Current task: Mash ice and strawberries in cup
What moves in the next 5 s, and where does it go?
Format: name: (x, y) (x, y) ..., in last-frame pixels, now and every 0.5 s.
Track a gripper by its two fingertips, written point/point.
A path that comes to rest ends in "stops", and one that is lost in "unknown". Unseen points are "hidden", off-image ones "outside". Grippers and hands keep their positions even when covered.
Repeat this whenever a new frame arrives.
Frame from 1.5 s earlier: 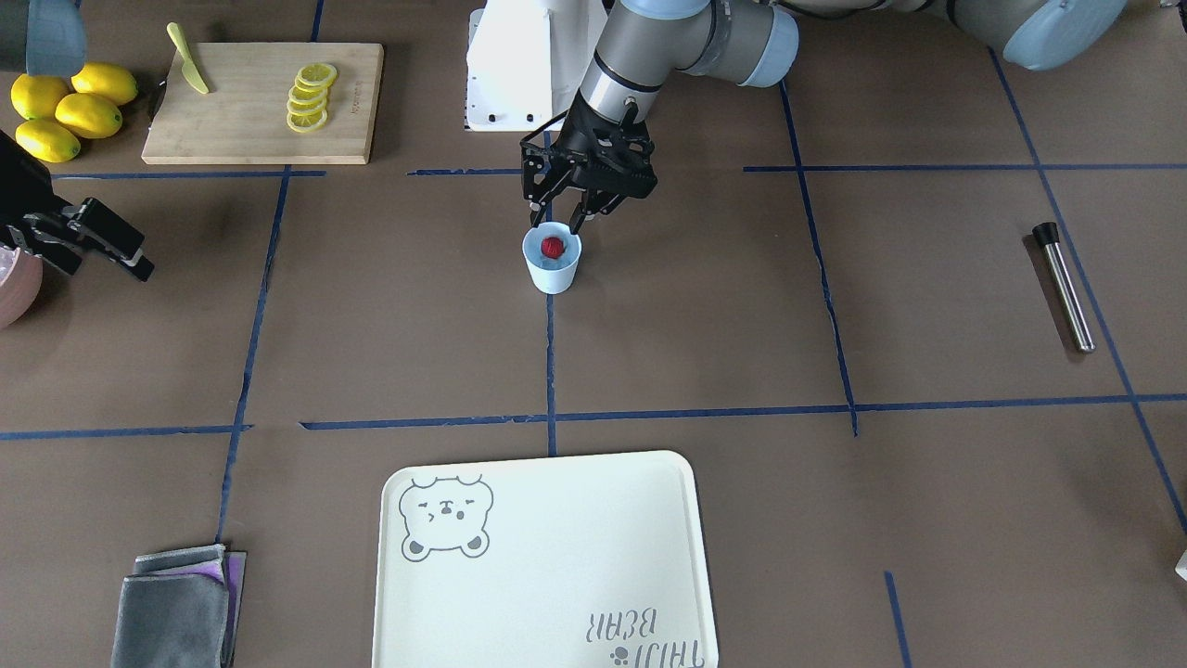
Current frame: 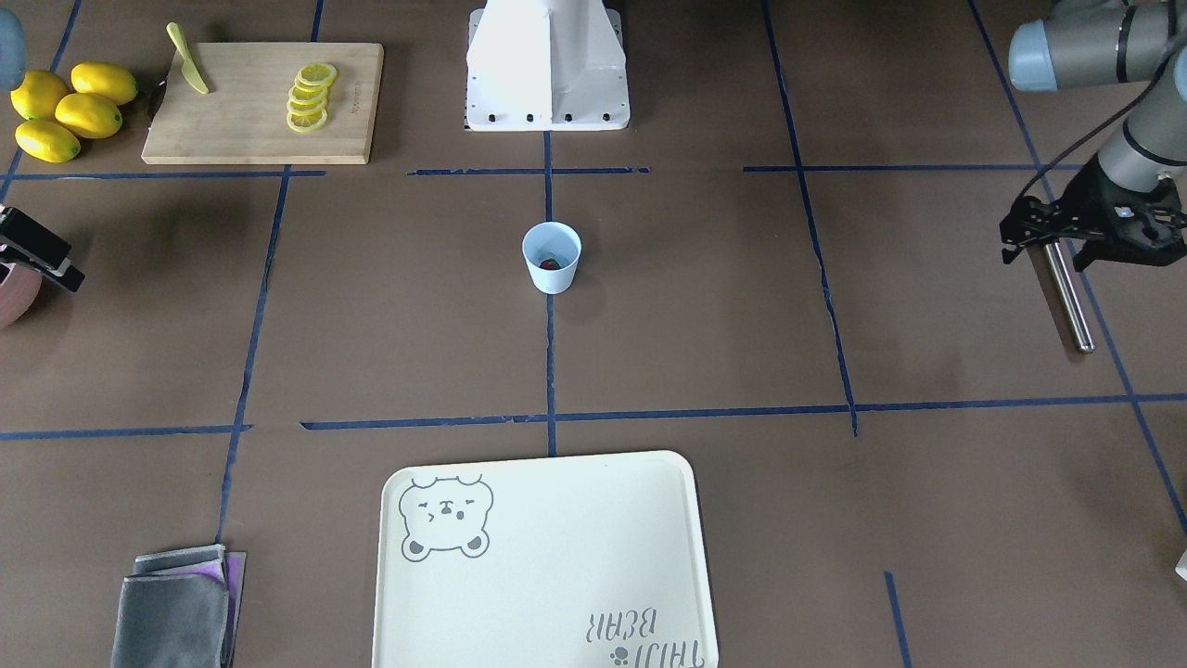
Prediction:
metal muddler with black tip: (1065, 288) (1065, 288) (1065, 288) (1065, 288) (1063, 288) (1062, 288) (1051, 286) (1026, 283) (892, 255) (718, 219) (576, 193)
robot's left gripper: (1070, 268)/(1004, 260) (1109, 302)/(1050, 302) (1107, 315)/(1052, 319) (1105, 315)/(1053, 320) (1100, 315)/(1054, 320) (1090, 314)/(1045, 318) (1068, 312)/(1041, 314) (1048, 312)/(1031, 313) (938, 299)/(920, 292) (739, 249)/(722, 232) (571, 210)/(554, 189)

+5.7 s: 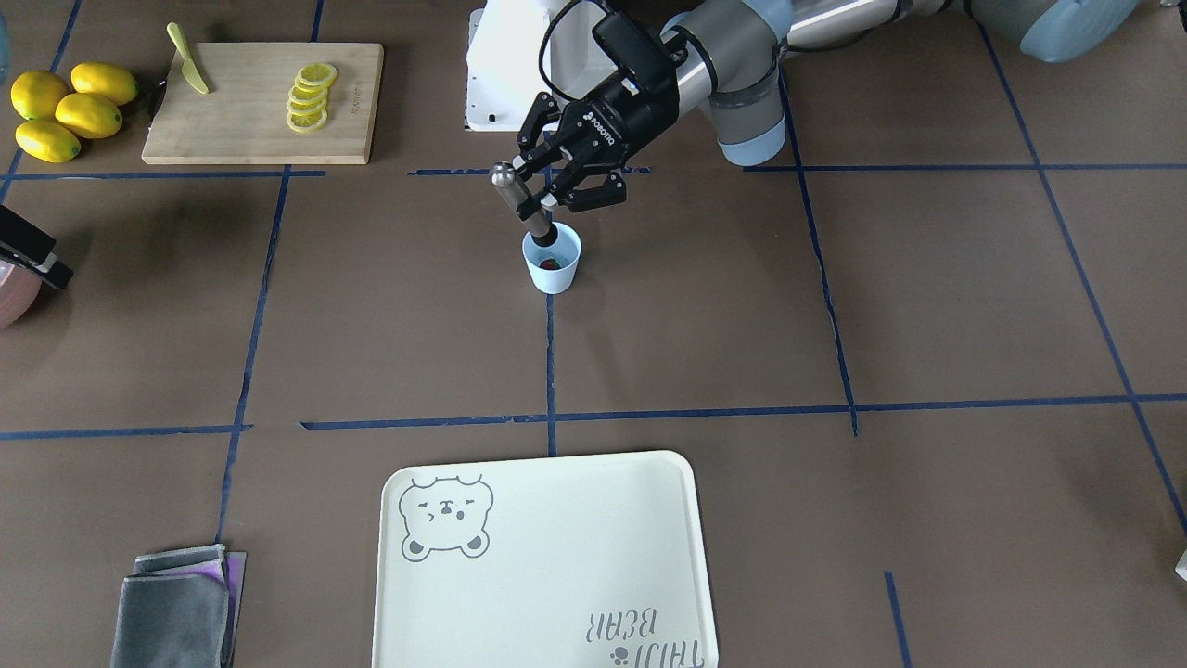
metal muddler with black tip: (525, 206) (533, 213) (537, 216) (537, 215) (543, 224) (547, 226) (540, 218) (554, 222) (650, 275) (747, 328) (845, 362)
robot's left gripper: (513, 215)/(497, 196) (518, 222)/(503, 203) (524, 221)/(511, 203) (523, 219)/(511, 201) (529, 230)/(516, 213) (537, 234)/(525, 217) (529, 226)/(517, 208) (515, 225)/(501, 207) (549, 276)/(532, 259) (668, 361)/(647, 347) (869, 397)/(846, 386)

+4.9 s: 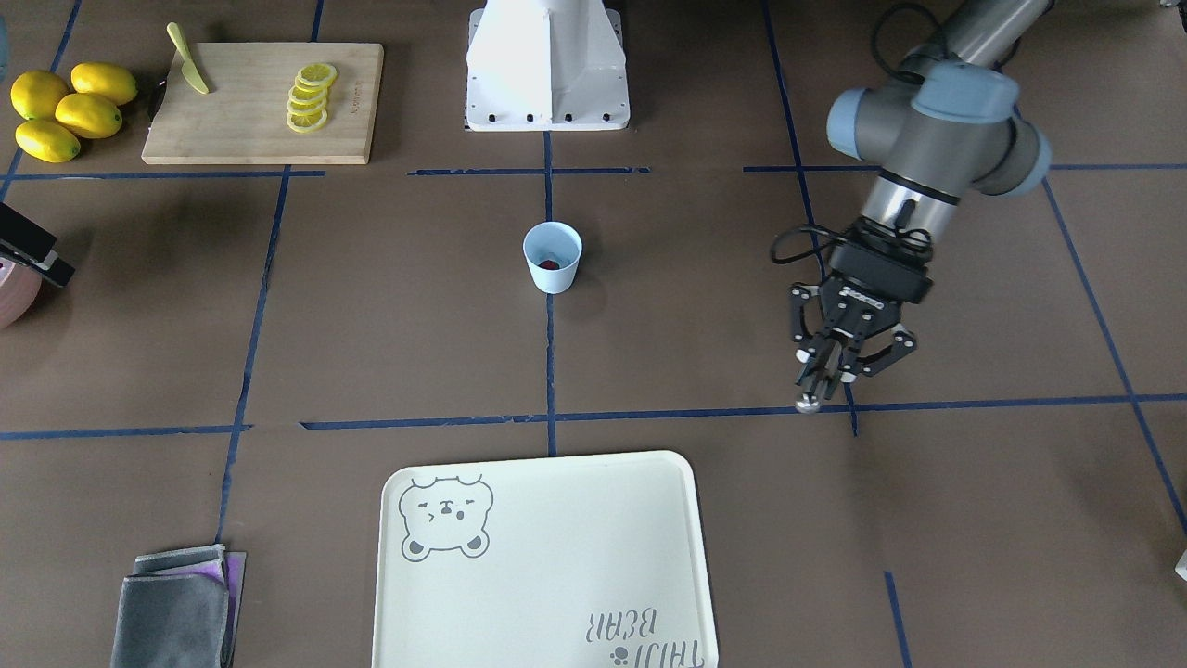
metal muddler with black tip: (822, 369) (923, 337) (1024, 306) (1077, 291) (1079, 294) (1082, 297) (1082, 299) stops
robot's left gripper: (822, 398)/(800, 387) (1014, 360)/(993, 354) (1085, 319)/(1065, 320) (1096, 314)/(1077, 316) (1097, 315)/(1077, 316) (1095, 323)/(1076, 324) (1094, 326)/(1075, 328) (1088, 326)/(1069, 328) (1094, 325)/(1062, 327) (1109, 323)/(1050, 326) (1108, 315)/(1046, 313)
robot's right gripper: (64, 277)/outside (64, 278)/outside (62, 278)/outside (63, 277)/outside (63, 277)/outside (64, 277)/outside (64, 277)/outside (64, 278)/outside (64, 277)/outside (63, 275)/outside (10, 273)/outside

